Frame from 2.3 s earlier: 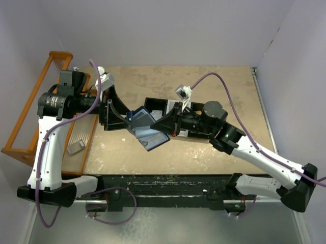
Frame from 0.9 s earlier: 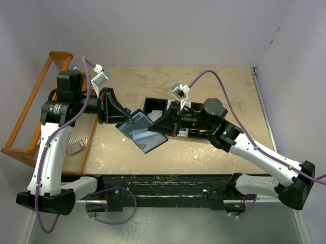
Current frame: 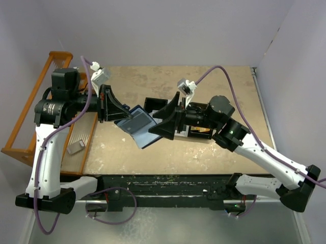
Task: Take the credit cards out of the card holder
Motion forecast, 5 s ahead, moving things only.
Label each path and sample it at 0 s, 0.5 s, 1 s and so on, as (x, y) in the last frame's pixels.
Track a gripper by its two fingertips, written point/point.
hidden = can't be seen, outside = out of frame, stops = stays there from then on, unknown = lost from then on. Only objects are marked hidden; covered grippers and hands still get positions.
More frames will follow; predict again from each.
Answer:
blue card holder: (139, 127) (139, 129) (139, 130) (140, 132) (138, 131) (137, 130) (135, 132) stops
black credit card: (136, 123) (136, 124) (136, 125) (136, 126) (135, 125) (133, 125) (132, 127) stops
robot's right gripper: (149, 129)/(152, 116) (140, 123)/(141, 118) (143, 121)/(143, 121) (149, 128)/(150, 110) (154, 120)/(157, 103) (142, 125)/(145, 109) (143, 127)/(147, 107) (142, 127)/(142, 113) (139, 132)/(140, 117) (140, 131)/(141, 117) (138, 125)/(139, 119)

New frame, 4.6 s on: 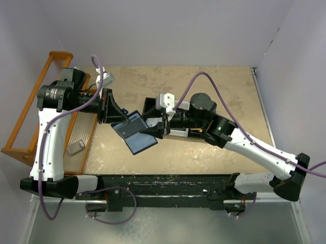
blue card holder: (134, 133) (133, 132) (134, 128) (137, 128) (139, 130) (140, 131) (142, 123) (146, 105) (140, 97) (137, 96) (137, 99)
black credit card: (131, 128) (130, 128) (134, 132) (142, 136) (145, 140) (146, 140) (147, 133) (146, 116) (137, 109) (132, 107) (131, 109)
dark grey credit card: hidden hidden (130, 122) (132, 121) (133, 123) (133, 123) (138, 115) (145, 94) (140, 87) (138, 86) (140, 90)
robot's left gripper: (130, 119)/(130, 120) (129, 118)/(129, 118) (130, 115)/(130, 115) (131, 114)/(131, 114) (132, 114)/(132, 114) (132, 115)/(132, 115) (133, 111)/(132, 118) (127, 100)/(131, 111) (132, 99)/(132, 102) (131, 104)/(131, 105) (130, 111)/(130, 111)
robot's right gripper: (139, 131)/(140, 117) (139, 126)/(139, 120) (137, 136)/(137, 128) (156, 143)/(159, 120) (136, 137)/(139, 126) (141, 126)/(141, 121) (136, 122)/(135, 122) (153, 89)/(153, 89) (142, 86)/(142, 86) (140, 90)/(141, 88) (141, 96)/(145, 89)

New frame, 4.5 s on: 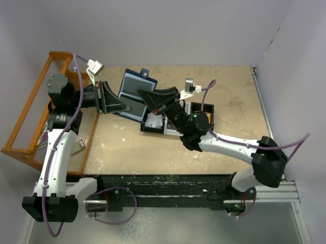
blue card holder: (137, 96) (137, 99) (137, 102) (137, 105) (137, 102) (137, 102) (138, 103) (134, 107) (136, 109) (138, 111) (137, 112)
black credit card: (132, 107) (131, 109) (131, 110) (130, 111) (130, 107) (129, 106) (130, 106) (127, 110) (129, 112) (131, 113) (133, 114)
dark grey credit card: (138, 86) (140, 90) (142, 94) (144, 98) (146, 97) (147, 98) (147, 99) (142, 105) (144, 106) (146, 107) (147, 109)
robot's left gripper: (131, 105)/(131, 105) (130, 110)/(130, 110) (129, 113)/(129, 113) (129, 111)/(130, 116) (131, 108)/(130, 110) (130, 108)/(130, 110) (131, 109)/(131, 109) (127, 112)/(128, 112) (130, 115)/(130, 116) stops
robot's right gripper: (139, 88)/(139, 87) (141, 94)/(145, 86) (142, 99)/(143, 97) (147, 104)/(147, 104) (149, 102)/(149, 102) (148, 103)/(149, 102) (156, 102)/(159, 101) (164, 90)/(169, 86) (141, 113)/(142, 111) (139, 115)/(140, 113) (137, 115)/(137, 115)

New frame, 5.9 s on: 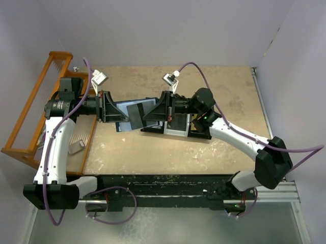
blue card holder: (137, 115) (135, 113) (132, 112) (130, 111) (128, 112) (129, 112) (131, 111) (134, 111) stops
black credit card: (137, 116) (151, 114) (166, 111) (178, 110) (176, 119) (177, 122) stops
dark grey credit card: (149, 111) (145, 110) (142, 110) (139, 110) (137, 112) (139, 112) (141, 111) (144, 110) stops
robot's left gripper: (130, 117)/(130, 118) (130, 115)/(130, 115) (126, 113)/(126, 113) (122, 113)/(123, 114) (121, 115)/(122, 116) (121, 115)/(122, 115) (123, 114)/(124, 115) (126, 113)/(126, 114) stops
robot's right gripper: (143, 117)/(143, 117) (161, 113)/(161, 113) (179, 110)/(179, 110) (180, 112)/(181, 112) (179, 116)/(180, 116) (178, 118)/(182, 117) (160, 101)/(175, 100) (153, 106)/(160, 99) (153, 112)/(156, 107) (157, 112)/(159, 108) (157, 112)/(159, 108)

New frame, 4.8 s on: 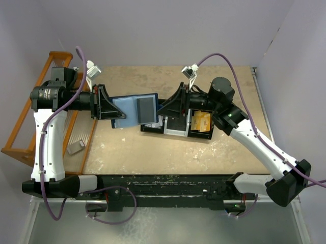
robot's right gripper: (157, 112)/(159, 107) (158, 111)/(158, 109) (154, 108)/(155, 104) (151, 110)/(153, 104) (166, 118)/(165, 108) (160, 111)/(159, 103) (158, 110)/(156, 102) (157, 106)/(156, 102) (157, 105)/(156, 102) stops

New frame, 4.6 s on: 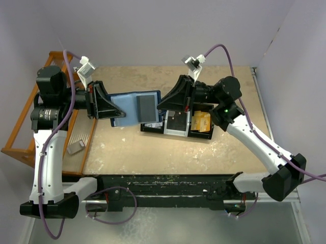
robot's right gripper: (157, 106)/(156, 104) (155, 105)/(154, 104) (153, 108)/(152, 104) (151, 113)/(148, 108) (152, 119)/(149, 115) (157, 113)/(155, 110) (157, 112)/(155, 110) (158, 111)/(156, 109) (155, 108)/(153, 106) (156, 108)/(155, 107) (152, 107)/(152, 107)

